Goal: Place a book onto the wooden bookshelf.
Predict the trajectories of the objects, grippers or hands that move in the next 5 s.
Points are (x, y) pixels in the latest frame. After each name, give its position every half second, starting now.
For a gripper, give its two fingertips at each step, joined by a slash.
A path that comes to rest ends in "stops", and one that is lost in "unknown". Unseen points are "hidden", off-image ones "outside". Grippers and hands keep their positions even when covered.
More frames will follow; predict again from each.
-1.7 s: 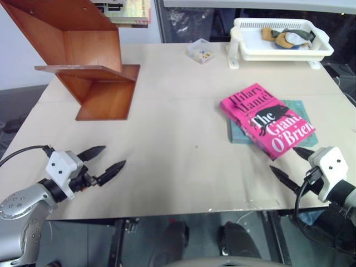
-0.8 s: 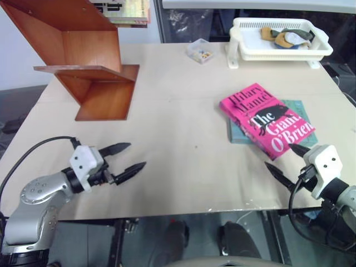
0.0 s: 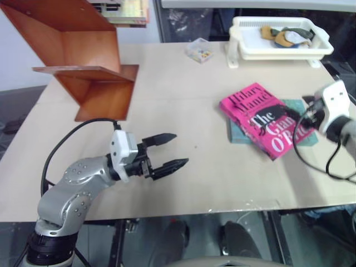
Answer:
pink book: (266, 120) (263, 120) (258, 120) (256, 123) (255, 125) (253, 125) (253, 124) (253, 124) (255, 124) (257, 124) (249, 120)
left gripper: (177, 136)/(189, 159) (177, 135)/(191, 159) (177, 134)/(192, 158) (177, 131)/(192, 150) (176, 127)/(191, 142) (197, 127)/(206, 133) (218, 128)/(223, 125) (229, 129)/(233, 120) (233, 133)/(236, 124) (236, 131)/(239, 121) (229, 128)/(231, 121)
right gripper: (281, 107)/(301, 97) (277, 110)/(288, 102) (274, 113)/(280, 105) (283, 112)/(292, 102) (291, 112)/(303, 99) (271, 149)/(291, 130) (253, 170)/(279, 148) (252, 167)/(281, 145) (254, 164)/(283, 144) stops

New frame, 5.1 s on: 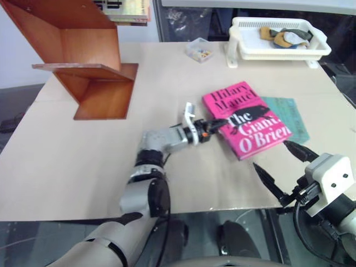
pink book: (246, 119) (243, 108) (239, 98) (253, 116) (259, 126) (260, 126) (251, 114) (229, 89) (209, 63) (148, 28) (87, 48)
teal book: (264, 118) (260, 110) (256, 101) (267, 119) (276, 126) (276, 126) (276, 126) (275, 126) (273, 125) (273, 124) (268, 122)
left gripper: (227, 128)/(229, 121) (223, 120)/(225, 113) (219, 111)/(220, 105) (230, 125)/(232, 118) (234, 132)/(236, 123) (236, 132)/(238, 124) (229, 120)/(231, 114) (205, 96)/(209, 95) (179, 68)/(184, 77) (123, 25)/(123, 34) (90, 45)/(89, 55)
right gripper: (253, 162)/(283, 141) (245, 157)/(272, 137) (238, 152)/(261, 132) (242, 155)/(269, 135) (245, 155)/(275, 136) (248, 157)/(276, 138) (249, 159)/(277, 139) (241, 154)/(267, 133) (229, 145)/(251, 120) (215, 136)/(234, 111) (209, 123)/(229, 94)

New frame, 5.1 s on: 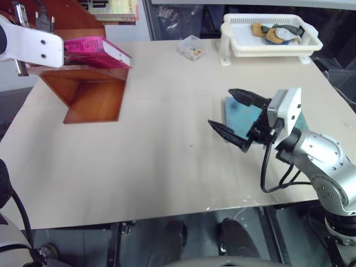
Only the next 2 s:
pink book: (75, 55) (64, 61) stops
left gripper: (85, 52)/(83, 62) (80, 57)/(78, 67) (99, 85)/(106, 97) (118, 114)/(134, 127) (129, 131)/(150, 145)
right gripper: (208, 120)/(228, 91) (202, 116)/(221, 81) (217, 130)/(236, 101) (232, 144)/(251, 121) (241, 152)/(260, 132)

